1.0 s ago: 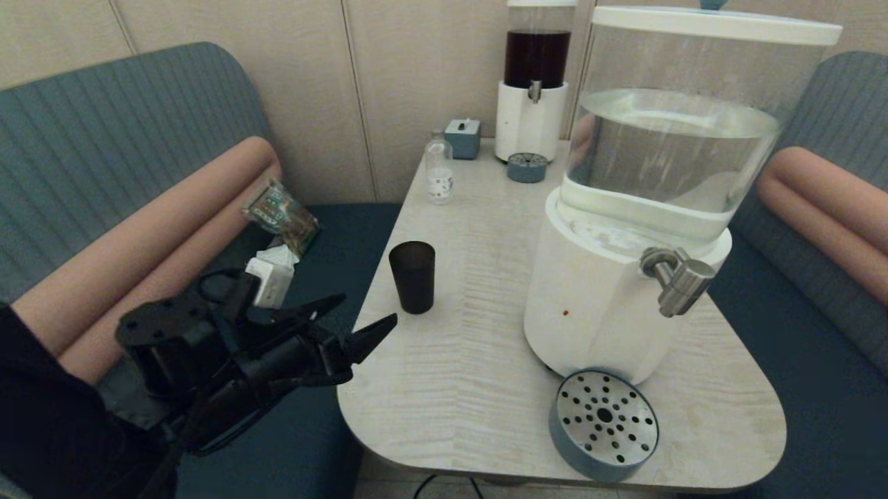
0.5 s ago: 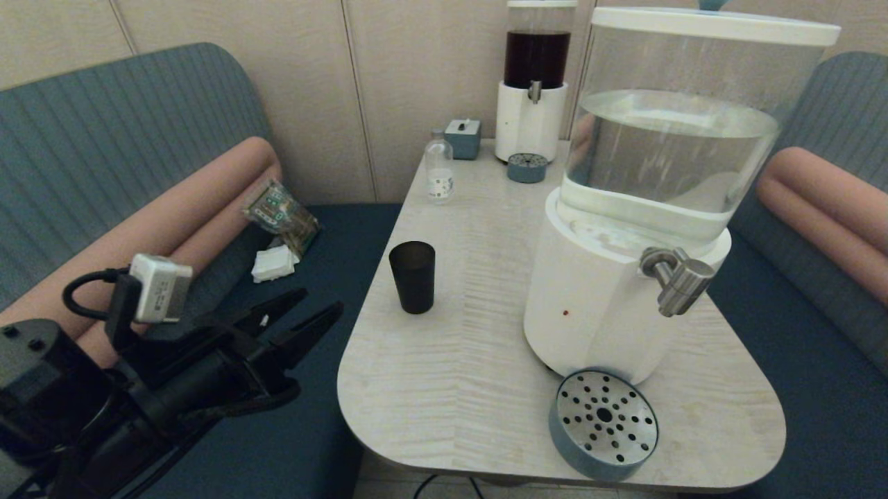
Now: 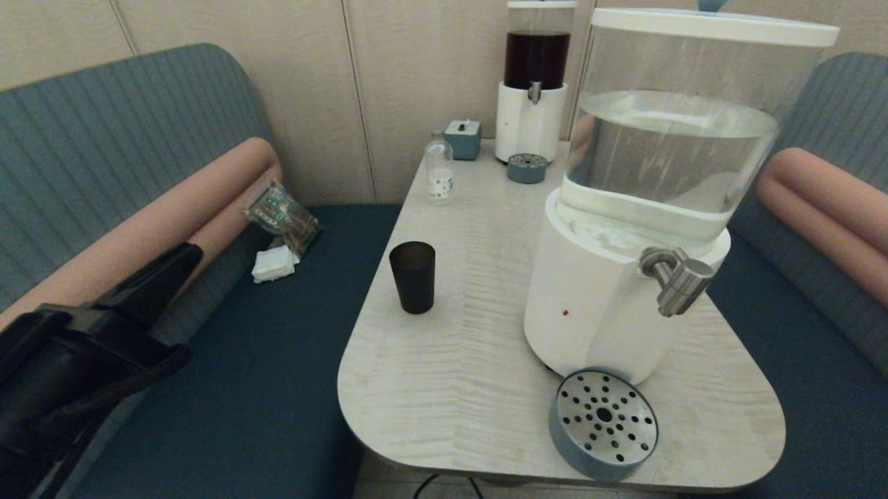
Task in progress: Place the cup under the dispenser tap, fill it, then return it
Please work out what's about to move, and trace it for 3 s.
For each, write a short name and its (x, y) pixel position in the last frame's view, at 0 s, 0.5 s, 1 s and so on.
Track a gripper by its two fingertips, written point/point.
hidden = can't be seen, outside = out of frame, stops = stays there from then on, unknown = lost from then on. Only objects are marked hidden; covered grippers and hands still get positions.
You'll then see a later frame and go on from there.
robot's left gripper: (185, 246)/(187, 246) outside outside outside outside outside outside

